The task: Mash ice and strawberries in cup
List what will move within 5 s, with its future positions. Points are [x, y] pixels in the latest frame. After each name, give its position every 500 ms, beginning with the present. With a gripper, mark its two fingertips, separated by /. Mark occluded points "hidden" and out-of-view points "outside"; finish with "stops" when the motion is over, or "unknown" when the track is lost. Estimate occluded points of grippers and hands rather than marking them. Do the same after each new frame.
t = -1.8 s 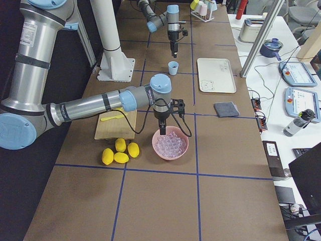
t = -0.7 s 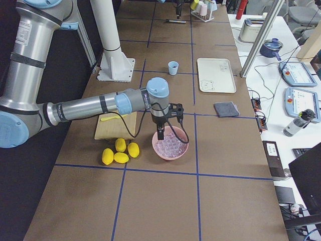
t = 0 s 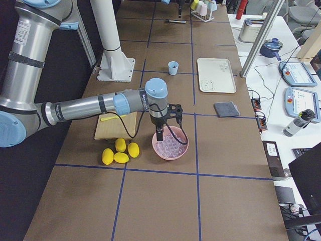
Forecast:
metal muddler with black tip: [176, 21] [176, 21] [176, 21] [176, 21] [176, 22] [176, 24] [177, 25] [176, 32] [177, 39] [179, 46] [178, 50]
robot's left gripper: [179, 17]/[179, 20] [178, 19]/[178, 23] [177, 21]/[177, 25] [176, 23]/[176, 26] [176, 24]/[176, 26] [180, 23]/[179, 24] [179, 27]/[177, 28] [176, 35]/[173, 35] [179, 41]/[176, 42] [181, 46]/[178, 48] [181, 49]/[178, 50]

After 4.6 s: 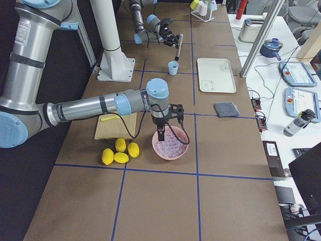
metal muddler with black tip: [179, 47] [178, 50] [177, 54] [176, 55] [176, 54] [176, 54] [176, 48] [179, 41] [181, 34] [181, 29] [179, 24]
robot's left gripper: [182, 47]/[179, 48] [181, 50]/[178, 51] [179, 53]/[176, 54] [179, 56]/[176, 58] [179, 56]/[176, 58] [178, 53]/[175, 54] [179, 48]/[176, 50] [180, 40]/[177, 42] [185, 33]/[183, 36] [181, 24]/[179, 26] [178, 20]/[178, 22]

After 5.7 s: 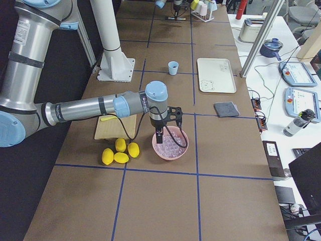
robot's left gripper: [175, 21]/[175, 23] [175, 22]/[175, 24] [175, 23]/[175, 25] [175, 22]/[175, 25] [176, 19]/[175, 25] [178, 11]/[177, 15] [178, 4]/[177, 8] outside outside outside outside
robot's right gripper: [160, 127]/[161, 142] [160, 127]/[160, 142] [160, 127]/[161, 142] [160, 126]/[161, 142] [160, 126]/[161, 142] [161, 128]/[161, 143] [157, 137]/[158, 153] [153, 144]/[153, 160] [152, 145]/[152, 162] [152, 148]/[151, 165] [153, 148]/[151, 165]

